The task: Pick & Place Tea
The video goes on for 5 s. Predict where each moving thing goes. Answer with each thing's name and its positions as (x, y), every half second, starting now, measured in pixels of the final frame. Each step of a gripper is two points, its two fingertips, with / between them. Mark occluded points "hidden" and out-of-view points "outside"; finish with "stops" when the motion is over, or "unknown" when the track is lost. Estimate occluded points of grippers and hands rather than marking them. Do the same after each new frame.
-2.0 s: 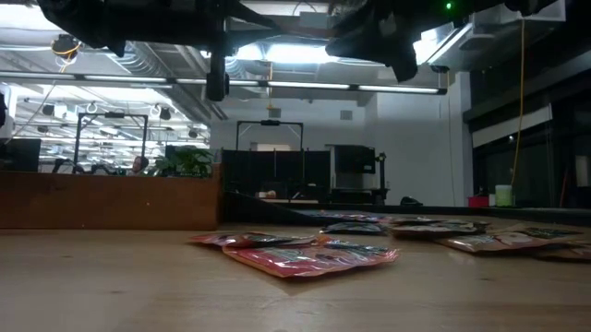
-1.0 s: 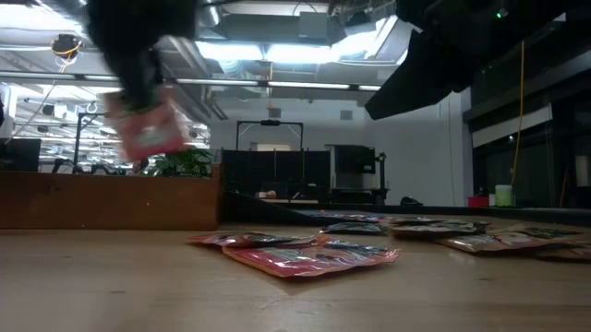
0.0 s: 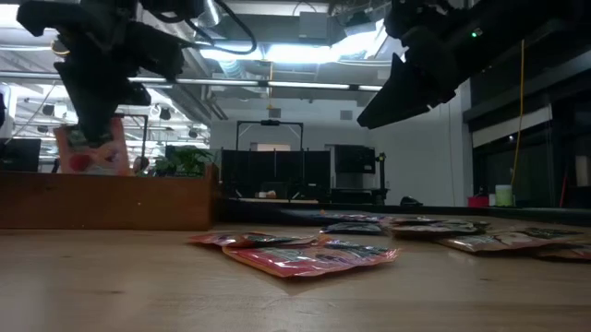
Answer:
peach-colored tea packet: (95, 157) (104, 160) (112, 165) (113, 177) stops
robot's left gripper: (94, 141)/(94, 141) (99, 151)/(99, 151) (114, 146)/(114, 146) (124, 141)/(116, 135) (202, 37)/(192, 21) (255, 118)/(250, 113) (367, 94)/(369, 90) (384, 96)/(388, 93) (383, 96)/(388, 94) stops
robot's right gripper: (358, 119)/(368, 123) (356, 119)/(366, 123) (356, 120)/(366, 124) (357, 121)/(367, 125) (357, 120)/(368, 131) (464, 172)/(462, 188) (514, 204)/(527, 220) (527, 212)/(543, 238) (523, 227)/(531, 242) (518, 228)/(520, 235) (507, 221)/(507, 221)

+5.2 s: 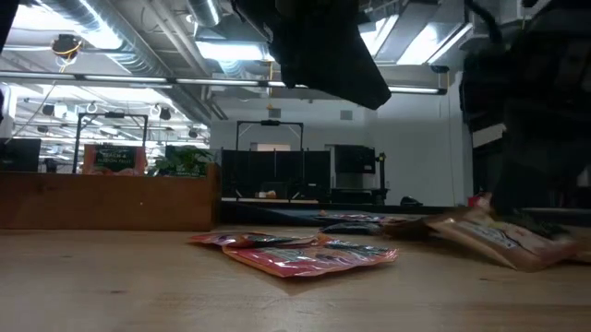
beige vanilla tea packet: (503, 235) (425, 171) (374, 132) (359, 130) (295, 110) (219, 84) (143, 59) (115, 62) (97, 67) (78, 73) (98, 23)
robot's left gripper: (380, 102)/(385, 97) (381, 116)/(396, 92) (380, 120)/(395, 96) (379, 112)/(380, 111) (322, 88)/(322, 87) (225, 33)/(225, 32) (156, 51)/(156, 51) (128, 51)/(128, 51) (117, 55)/(117, 55) (87, 68)/(87, 68) (110, 8)/(110, 8)
robot's right gripper: (497, 200)/(497, 200) (429, 121)/(429, 121) (388, 82)/(388, 82) (385, 75)/(384, 78) (384, 56)/(382, 89) (323, 7)/(323, 47) (242, 29)/(247, 65) (164, 80)/(179, 99) (148, 35)/(160, 61) (160, 56)/(171, 80) (141, 18)/(153, 46)

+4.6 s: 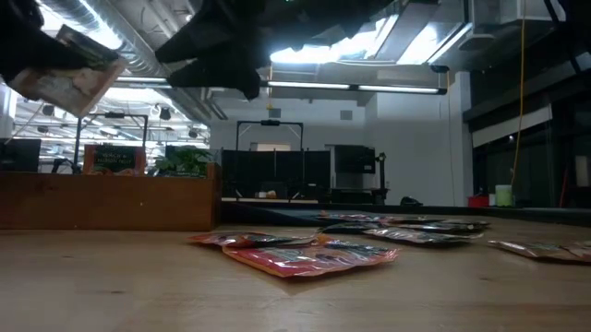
beige vanilla tea packet: (69, 72) (105, 11) hidden hidden hidden hidden hidden (159, 11) (160, 20) stops
robot's left gripper: (85, 62)/(85, 61) outside outside outside outside outside outside outside outside (146, 16)/outside (152, 37)/(142, 14)
robot's right gripper: (157, 51)/(168, 76) (138, 10)/(151, 39) outside outside outside outside outside (162, 24)/(163, 28) (169, 36)/(169, 39) stops

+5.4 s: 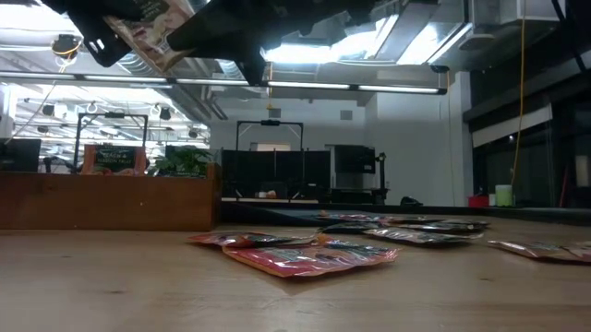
beige vanilla tea packet: (155, 24) (135, 63) (79, 102) (25, 138) (24, 165) (26, 166) (18, 173) (24, 181) stops
robot's left gripper: (147, 30)/(141, 17) (127, 43)/(127, 42) (33, 96)/(33, 96) (18, 121)/(18, 121) (12, 145)/(12, 145) (22, 146)/(20, 145) (39, 136)/(28, 132) (153, 106)/(146, 98) (277, 111)/(275, 109) (383, 131)/(384, 131) (421, 167)/(421, 167)
robot's right gripper: (169, 37)/(170, 41) (199, 76)/(202, 90) (300, 155)/(298, 161) (337, 188)/(333, 191) (348, 203)/(344, 205) (339, 198)/(335, 200) (330, 134)/(327, 140) (392, 124)/(388, 133) (494, 191)/(492, 201) (589, 206)/(582, 216) outside

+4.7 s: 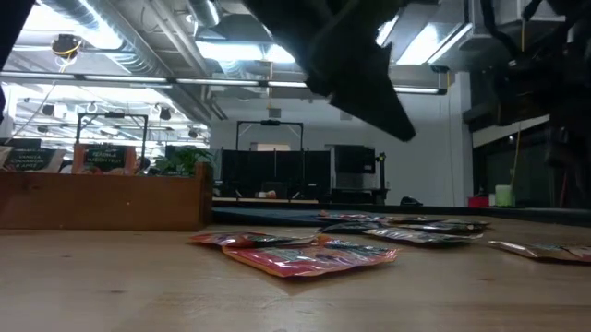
beige vanilla tea packet: (423, 236) (423, 236) (426, 234) (428, 234) (429, 234) (430, 232) (430, 231) (428, 229) (417, 224) (351, 158) (325, 129)
robot's left gripper: (413, 133)/(413, 133) (406, 194)/(406, 194) (379, 242)/(379, 242) (375, 250)/(376, 250) (381, 247)/(381, 247) (385, 244)/(385, 244) (389, 241)/(389, 241) (351, 164)/(351, 165) (327, 149)/(329, 149) (294, 112)/(300, 98) (292, 119)/(298, 105)
robot's right gripper: outside (554, 178)/(550, 192) (492, 168)/(493, 180) (474, 167)/(479, 188) (478, 211)/(485, 230) (463, 215)/(468, 231) (463, 229)/(464, 232) (467, 232)/(467, 232) (455, 229)/(454, 229) (379, 167)/(379, 167) (333, 121)/(333, 121)

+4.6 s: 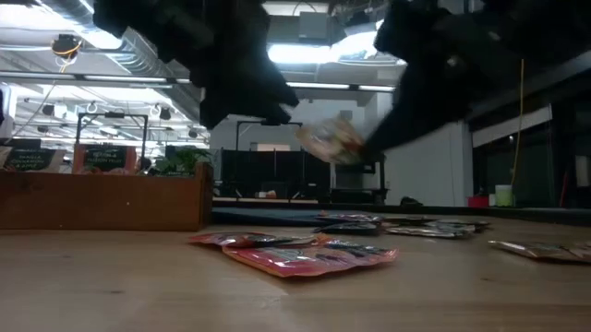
beige vanilla tea packet: (335, 142) (323, 126) (310, 110) (297, 49) (289, 7) (304, 44) (318, 80) (329, 101) (333, 97) (321, 85) (309, 76)
robot's left gripper: (291, 119)/(297, 105) (293, 117)/(298, 104) (293, 109)/(294, 108) (265, 64)/(265, 63) outside outside (276, 35)/(275, 23) (287, 95)/(287, 68) (306, 82)/(307, 57) (306, 71)/(306, 68) (298, 79)/(298, 79)
robot's right gripper: (361, 149)/(361, 149) (332, 120)/(332, 120) (339, 128)/(340, 131) (325, 62)/(322, 92) outside/(277, 4) outside (298, 76)/(298, 77) (352, 118)/(352, 119) (347, 111)/(347, 111) (332, 94)/(331, 99) (340, 106)/(335, 128)

